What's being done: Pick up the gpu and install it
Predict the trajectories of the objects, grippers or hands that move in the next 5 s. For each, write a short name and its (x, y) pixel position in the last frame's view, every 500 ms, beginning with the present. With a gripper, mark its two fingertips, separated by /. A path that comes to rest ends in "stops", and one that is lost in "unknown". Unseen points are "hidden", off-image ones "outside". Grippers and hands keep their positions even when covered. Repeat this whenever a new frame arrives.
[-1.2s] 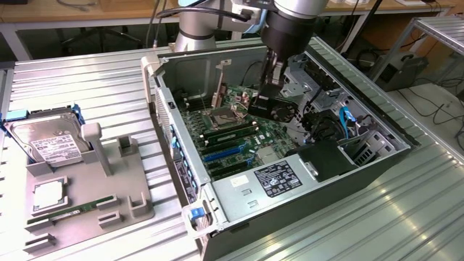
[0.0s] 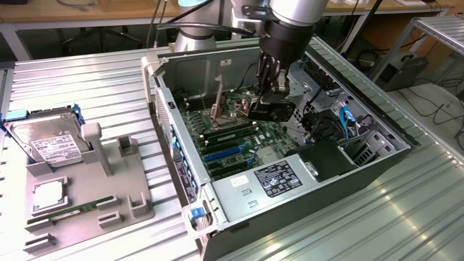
graphics card with black fan: (254, 109) (253, 111) (252, 115) (248, 117) (244, 119) (239, 121) (235, 124) (231, 128) (228, 132) (224, 136) (223, 138)
gripper: (260, 104)/(261, 110) (259, 106)/(261, 112) (258, 109)/(261, 114) (257, 111)/(261, 116) (249, 113)/(253, 118) (243, 117)/(247, 123) (238, 121)/(242, 127) (236, 126)/(240, 131) (233, 131)/(237, 136) (230, 134)/(234, 140) (228, 136)/(232, 142)

